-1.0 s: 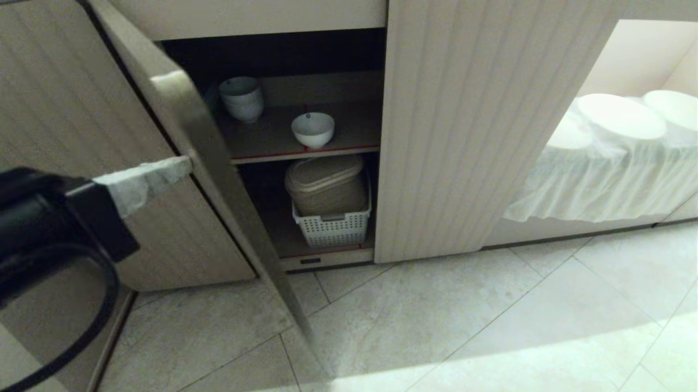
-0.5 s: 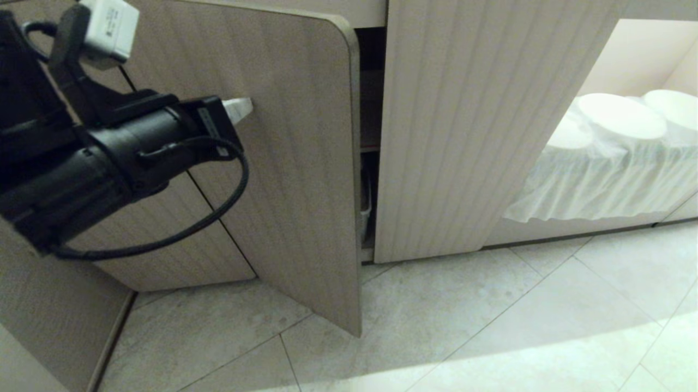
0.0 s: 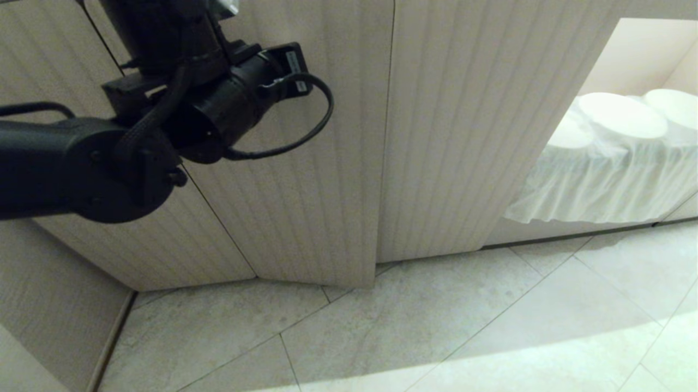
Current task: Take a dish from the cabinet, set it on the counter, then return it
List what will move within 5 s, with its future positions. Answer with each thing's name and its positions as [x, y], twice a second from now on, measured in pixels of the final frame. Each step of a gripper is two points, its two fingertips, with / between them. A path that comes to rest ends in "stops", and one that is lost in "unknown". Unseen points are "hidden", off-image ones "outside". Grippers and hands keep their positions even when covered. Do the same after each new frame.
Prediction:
robot's left gripper: [278, 55]/[280, 54] [274, 42]/[276, 42] [221, 34]/[224, 34] [216, 177]/[218, 178] [144, 332]/[146, 334] [88, 366]/[90, 367] outside outside outside stops

